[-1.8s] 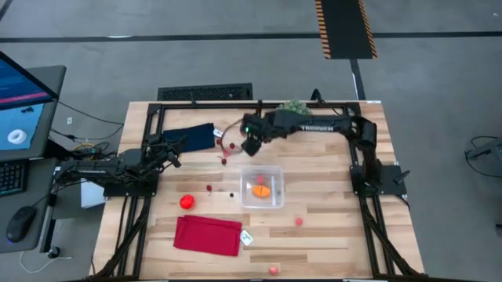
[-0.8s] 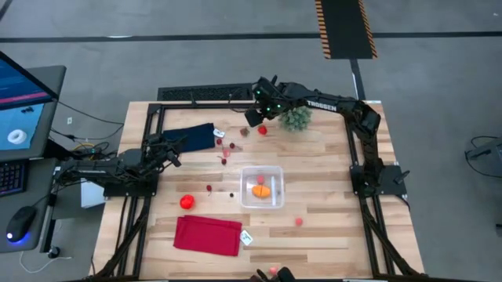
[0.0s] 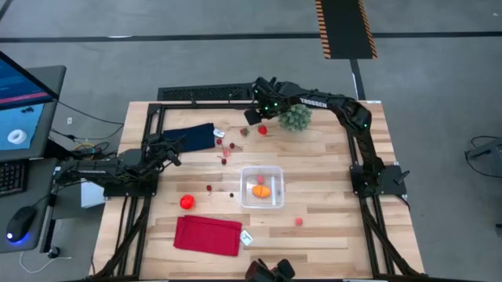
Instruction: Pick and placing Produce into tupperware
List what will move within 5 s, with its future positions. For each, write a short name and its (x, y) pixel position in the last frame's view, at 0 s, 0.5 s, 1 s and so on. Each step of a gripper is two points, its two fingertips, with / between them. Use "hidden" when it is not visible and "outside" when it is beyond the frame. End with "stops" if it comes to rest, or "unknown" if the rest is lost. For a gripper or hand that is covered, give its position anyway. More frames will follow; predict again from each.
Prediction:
robot's right gripper: (254, 121)/(263, 118) (253, 121)/(263, 118) (251, 121)/(262, 117) (253, 122)/(263, 119) (254, 124)/(262, 122) (259, 124)/(259, 124) (254, 120)/(254, 120) (258, 141)/(259, 141) (260, 165)/(260, 165) (259, 175)/(260, 174) (265, 172)/(265, 171)

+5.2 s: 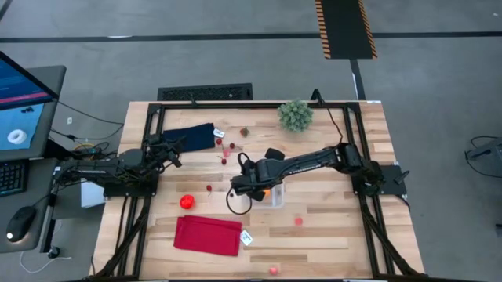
robot's left gripper: (187, 136)/(187, 136) (187, 136)/(187, 136) (187, 137)/(187, 137) (194, 149)/(194, 149) (198, 153)/(198, 153) (214, 152)/(214, 152) (218, 145)/(218, 145) (217, 144)/(217, 144) (217, 143)/(217, 143) (215, 137)/(215, 137) (215, 134)/(215, 134)
robot's right gripper: (264, 173)/(266, 170) (266, 173)/(269, 167) (275, 190)/(278, 184) (284, 234)/(285, 228) (284, 234)/(284, 228) (317, 193)/(318, 186) (338, 174)/(339, 169) (340, 159)/(340, 157) (334, 153)/(334, 151) (334, 158)/(334, 156) (327, 183)/(328, 181)

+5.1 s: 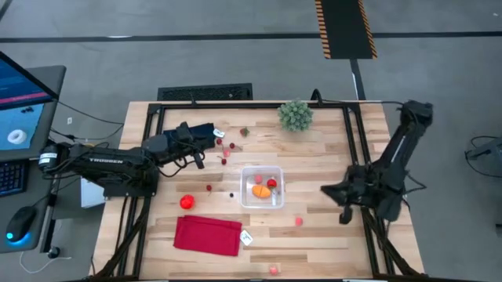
robot's left gripper: (215, 135)/(215, 135) (215, 139)/(215, 139) (216, 142)/(216, 142) (217, 148)/(217, 148) (218, 149)/(218, 149) (215, 148)/(215, 148) (218, 166)/(220, 169) (228, 188)/(230, 196) stops
robot's right gripper: (321, 189)/(321, 187) (302, 184)/(302, 181) (307, 163)/(307, 160) (308, 156)/(308, 154) (307, 161)/(307, 159) stops

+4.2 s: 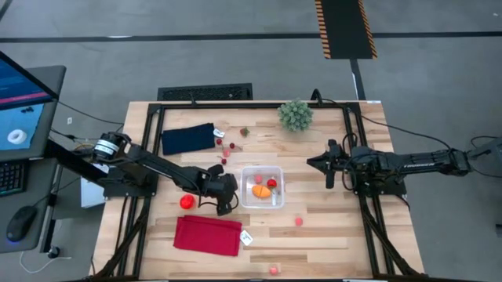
robot's left gripper: (231, 188)/(233, 196) (231, 190)/(233, 198) (231, 191)/(233, 198) (232, 191)/(233, 198) (232, 194)/(232, 196) (229, 196)/(229, 199) (238, 189)/(239, 192) (250, 188)/(251, 191) (248, 186)/(249, 191) (234, 179)/(235, 184) (212, 180)/(213, 185)

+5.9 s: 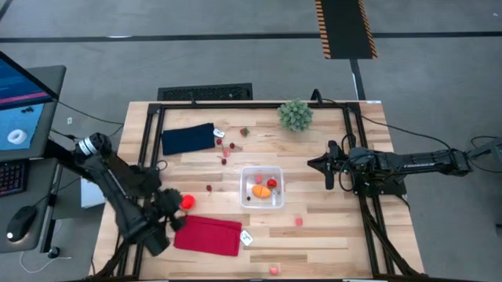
robot's left gripper: (181, 191)/(182, 193) (189, 195)/(189, 195) (190, 201)/(190, 201) (194, 203)/(194, 203) (183, 203)/(191, 205) (179, 201)/(194, 203) (180, 200)/(196, 202) stops

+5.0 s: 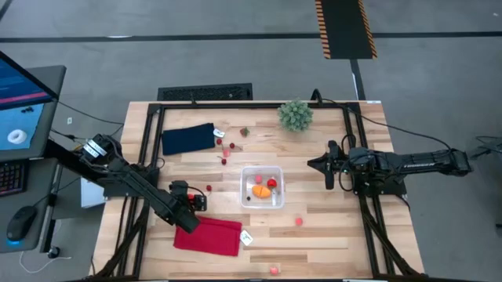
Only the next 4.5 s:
red tomato: (189, 200) (188, 201) (196, 198) (204, 195) (218, 190) (238, 187) (249, 188) (252, 192) (254, 196) (256, 199)
robot's left gripper: (182, 200)/(198, 200) (183, 200)/(197, 201) (186, 201)/(198, 202) (195, 197)/(207, 198) (217, 190)/(228, 194) (240, 184)/(249, 191) (249, 183)/(258, 190) (251, 183)/(260, 192) (246, 178)/(259, 191) (224, 171)/(241, 181)

